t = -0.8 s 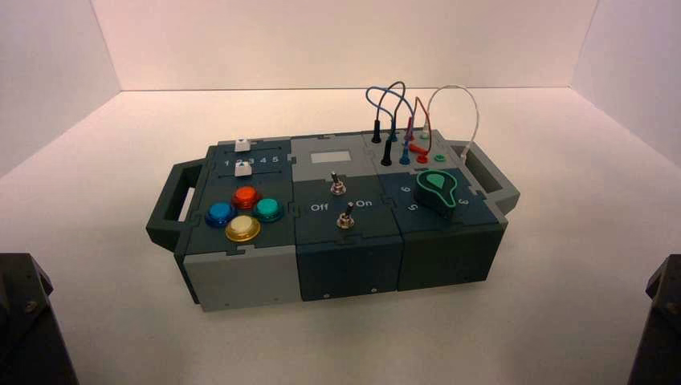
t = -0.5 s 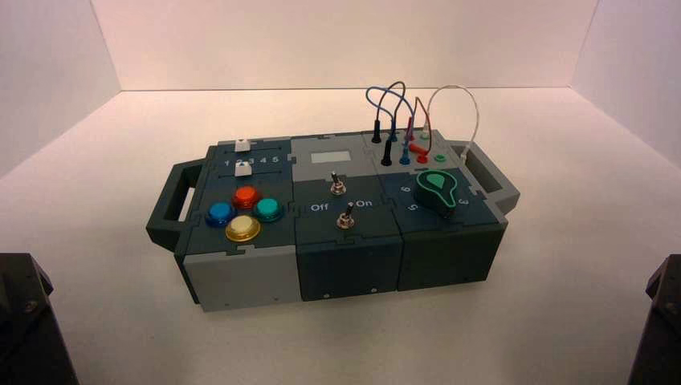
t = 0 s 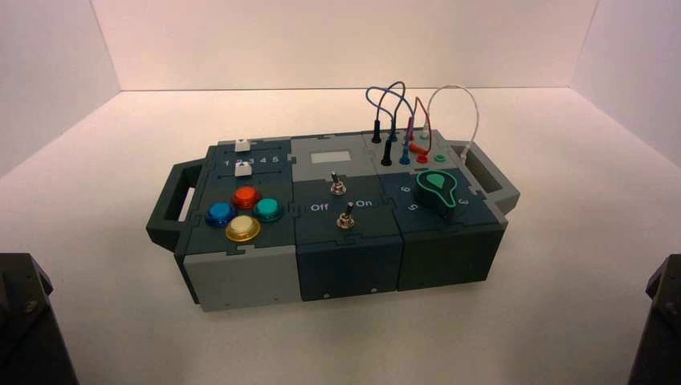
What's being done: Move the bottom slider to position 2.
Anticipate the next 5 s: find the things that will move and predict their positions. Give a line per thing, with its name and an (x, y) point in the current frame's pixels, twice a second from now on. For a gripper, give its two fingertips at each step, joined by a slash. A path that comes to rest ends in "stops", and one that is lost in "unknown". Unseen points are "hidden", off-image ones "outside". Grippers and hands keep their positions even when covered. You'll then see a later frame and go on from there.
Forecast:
robot's left gripper: outside (142, 22)/(148, 21) (147, 57)/(147, 57) (146, 73)/(146, 73) (142, 86)/(143, 86) stops
robot's right gripper: outside (461, 2)/(511, 15) (378, 70)/(391, 73) (322, 106)/(323, 106) (274, 145)/(275, 145) (266, 157)/(267, 157) (260, 163)/(261, 163) (257, 166)/(258, 166) (255, 167)/(256, 167) (253, 170)/(254, 170) (247, 172)/(248, 172)

